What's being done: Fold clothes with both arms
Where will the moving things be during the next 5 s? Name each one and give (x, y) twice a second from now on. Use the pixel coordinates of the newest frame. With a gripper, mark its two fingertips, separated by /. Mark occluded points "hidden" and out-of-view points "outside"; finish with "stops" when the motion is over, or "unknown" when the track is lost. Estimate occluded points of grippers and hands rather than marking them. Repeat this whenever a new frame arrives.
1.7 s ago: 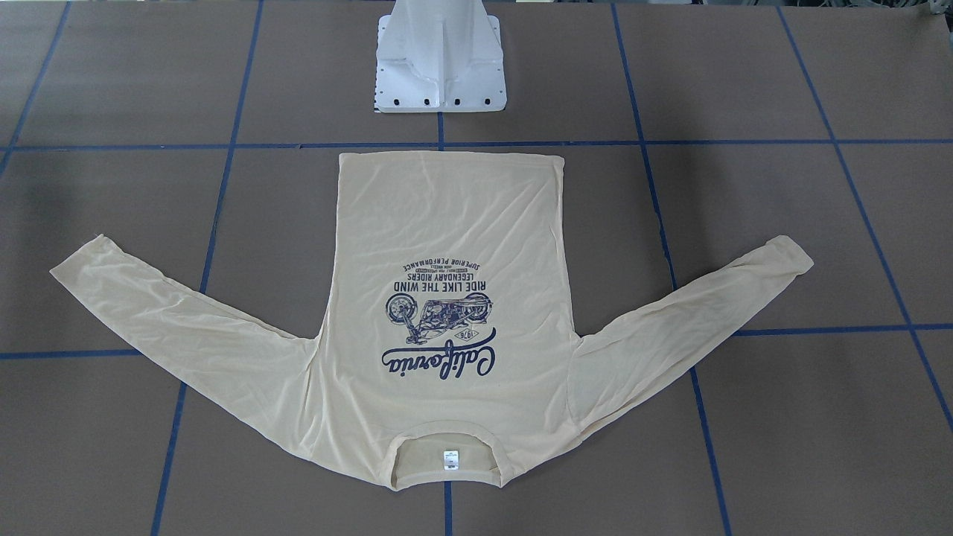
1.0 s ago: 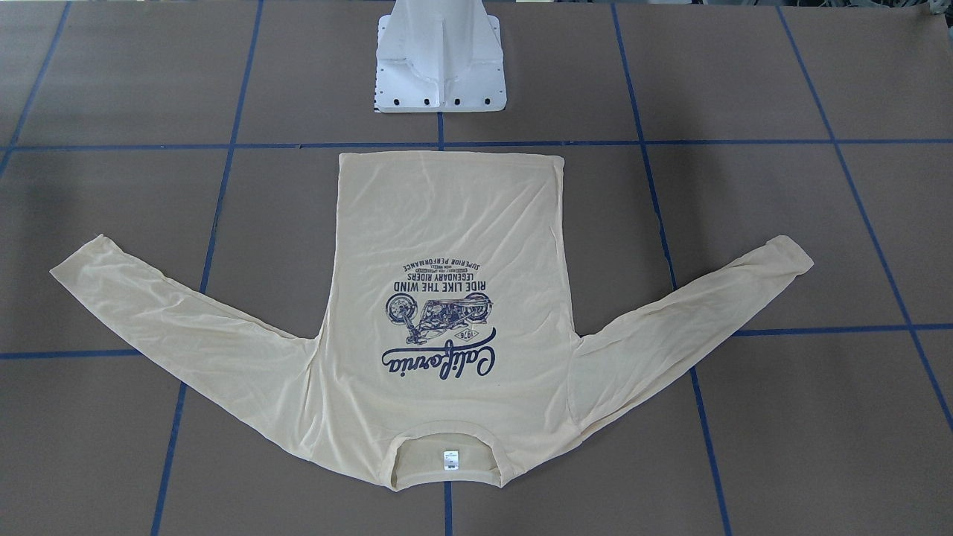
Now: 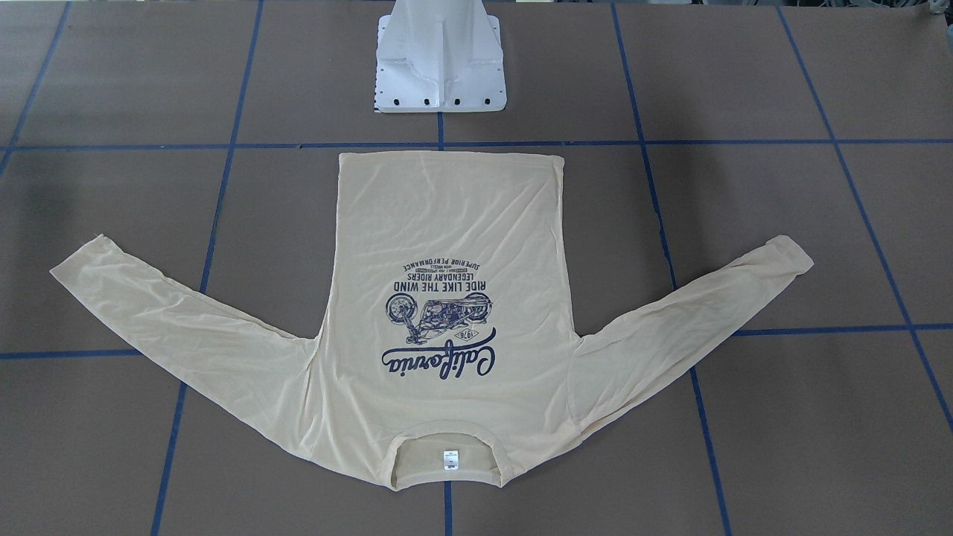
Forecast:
cream long-sleeve shirt: (441, 326) (441, 326) (441, 326) (441, 326) (441, 326) (441, 326) (441, 326) (445, 327) (449, 327) (454, 328) (461, 328)
robot's right gripper: outside outside (37, 274)/outside (58, 277)/(9, 279) (72, 276)/(25, 277) (70, 278)/(42, 279) (60, 281)/(60, 281) (64, 264)/(64, 264) (96, 269)/(96, 269) (195, 290)/(195, 290) (298, 314)/(298, 313)

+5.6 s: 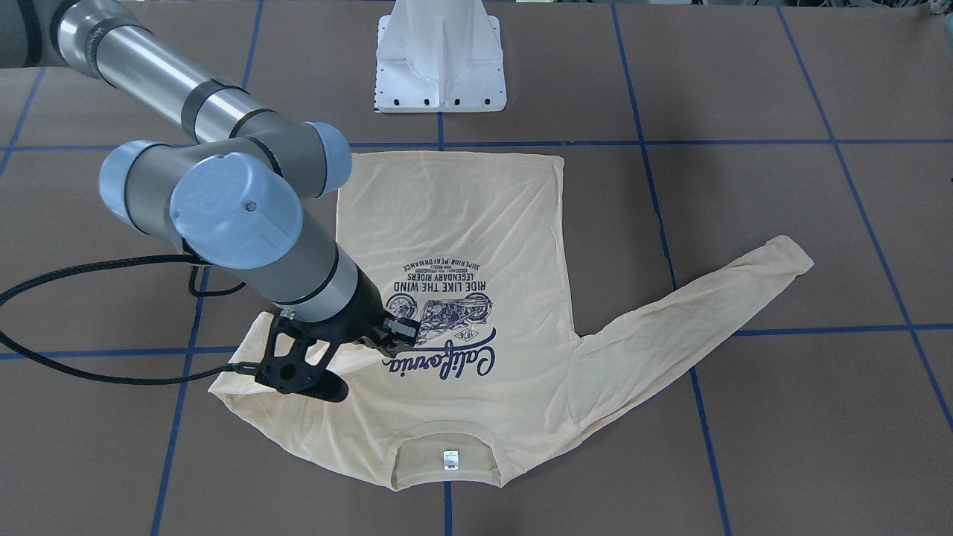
robot's left gripper: outside outside outside outside outside outside outside outside/(929, 189) (924, 236)/(870, 218) (880, 272)/(834, 258) (841, 264)/(804, 253)
robot's right gripper: (390, 350)/(390, 350) (479, 354)/(478, 354) (530, 341)/(530, 341) (556, 337)/(556, 337) (562, 339)/(562, 339) (567, 348)/(565, 348) (590, 349)/(557, 347) (578, 337)/(517, 333) (452, 322)/(398, 315) (391, 302)/(341, 296) (390, 301)/(339, 295)

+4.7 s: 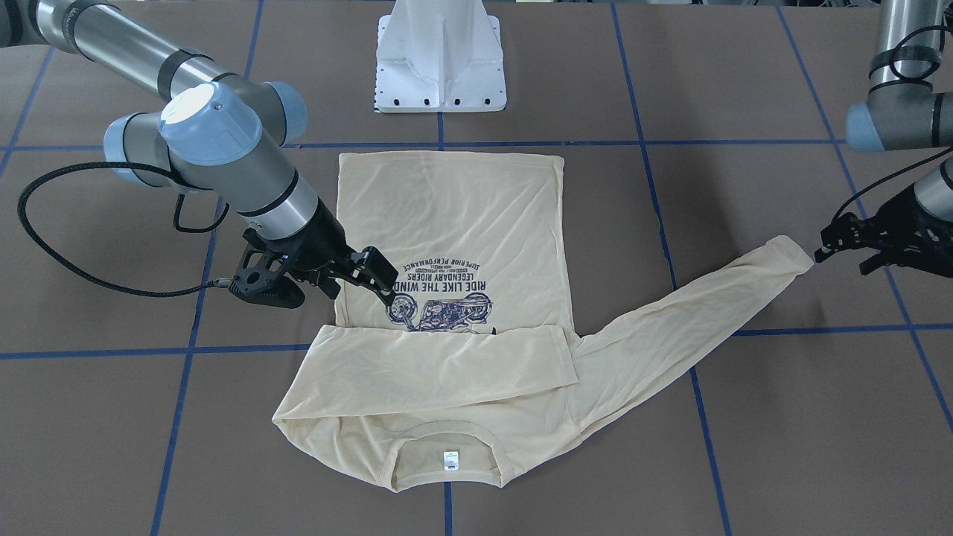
robot's left gripper: (859, 270)/(817, 259) (836, 263)/(801, 253) (830, 268)/(801, 260) (827, 269)/(799, 261) (817, 267)/(792, 260) (813, 266)/(794, 261) (805, 265)/(800, 263) (805, 263)/(801, 262) (817, 265)/(794, 258) stops
robot's right gripper: (390, 301)/(339, 296) (390, 300)/(340, 295) (395, 300)/(344, 295) (399, 298)/(348, 293) (373, 298)/(322, 293) (265, 296)/(216, 291) (185, 295)/(137, 291) stops

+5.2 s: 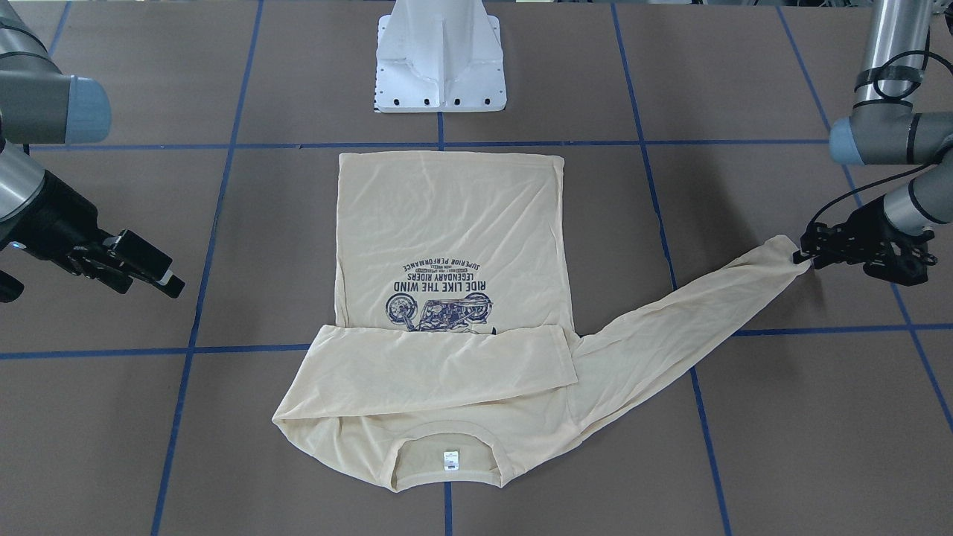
robot's left gripper: (814, 265)/(795, 259) (813, 265)/(796, 260) (804, 262)/(804, 262) (807, 262)/(804, 261) (832, 272)/(804, 266) (830, 273)/(803, 268) (828, 271)/(802, 267) (816, 269)/(792, 265) (805, 264)/(793, 262) (792, 253)/(792, 253) (734, 264)/(734, 263)
robot's right gripper: (180, 292)/(131, 289) (180, 291)/(132, 288) (177, 291)/(129, 288) (173, 290)/(125, 286) (172, 285)/(123, 281) (172, 285)/(124, 281) (172, 286)/(124, 281) (172, 287)/(124, 281) (171, 287)/(123, 282) (172, 287)/(124, 282) (158, 291)/(111, 284)

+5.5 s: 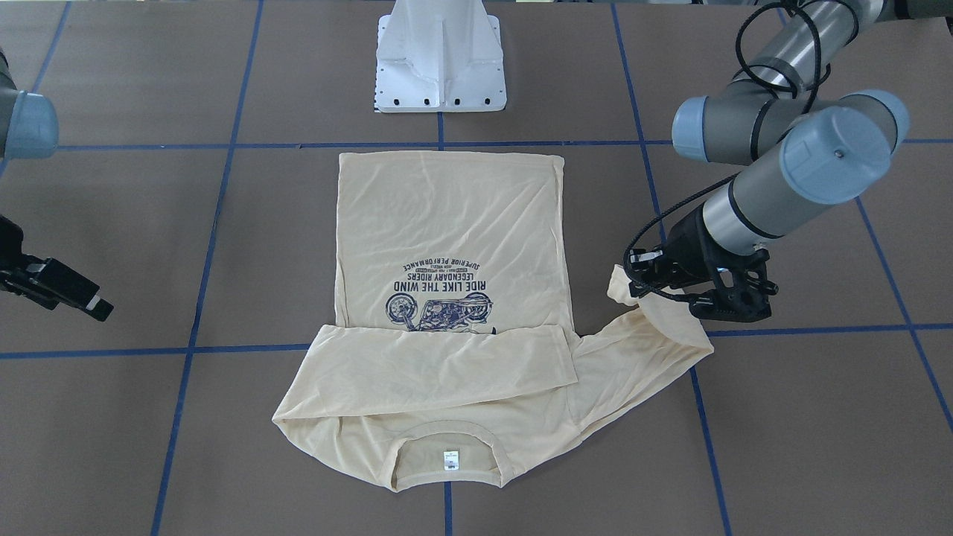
cream long-sleeve shirt: (469, 331) (463, 330) (457, 329) stops
robot's left gripper: (635, 292)/(635, 292) (561, 284)/(560, 284) (487, 307)/(486, 307) (429, 326)/(428, 326) (382, 339)/(382, 339) (364, 353)/(363, 353) (360, 360)/(341, 357) (404, 334)/(345, 323) (512, 261)/(460, 249) (577, 234)/(528, 220) (614, 222)/(566, 208)
robot's right gripper: (109, 313)/(62, 304) (79, 328)/(31, 316) (43, 339)/outside (34, 342)/outside (32, 343)/outside (32, 343)/outside (33, 342)/outside (60, 317)/(17, 301) (146, 255)/(108, 238) (267, 209)/(232, 192) (332, 170)/(304, 155)

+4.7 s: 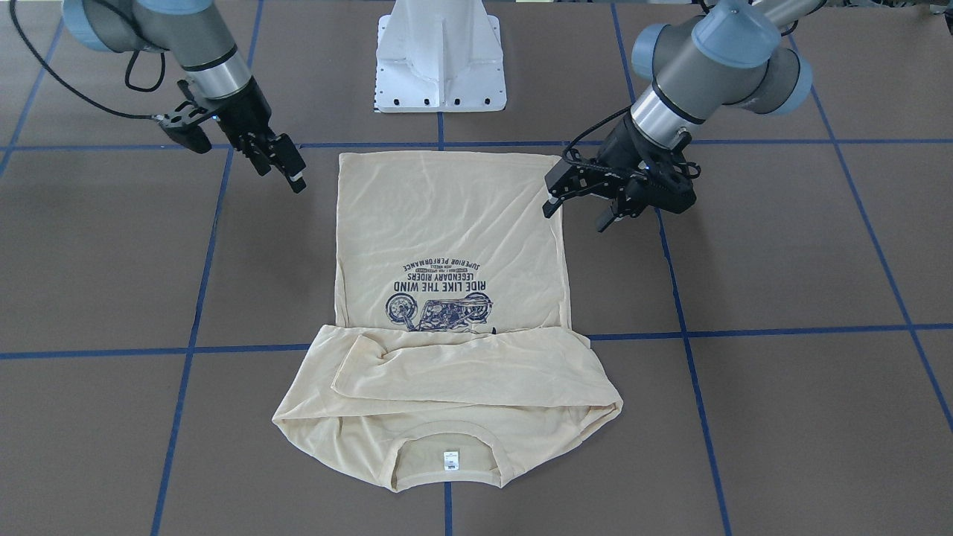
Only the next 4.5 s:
robot's left gripper: (595, 229)/(546, 215) (617, 220)/(569, 206) stops
robot's right gripper: (299, 192)/(267, 176) (341, 167)/(314, 151) (352, 161)/(328, 145) (353, 160)/(330, 144) (353, 162)/(331, 147) (352, 163)/(330, 148) (352, 164)/(330, 148) (355, 165)/(336, 152) (352, 165)/(340, 156) (347, 160)/(346, 160)

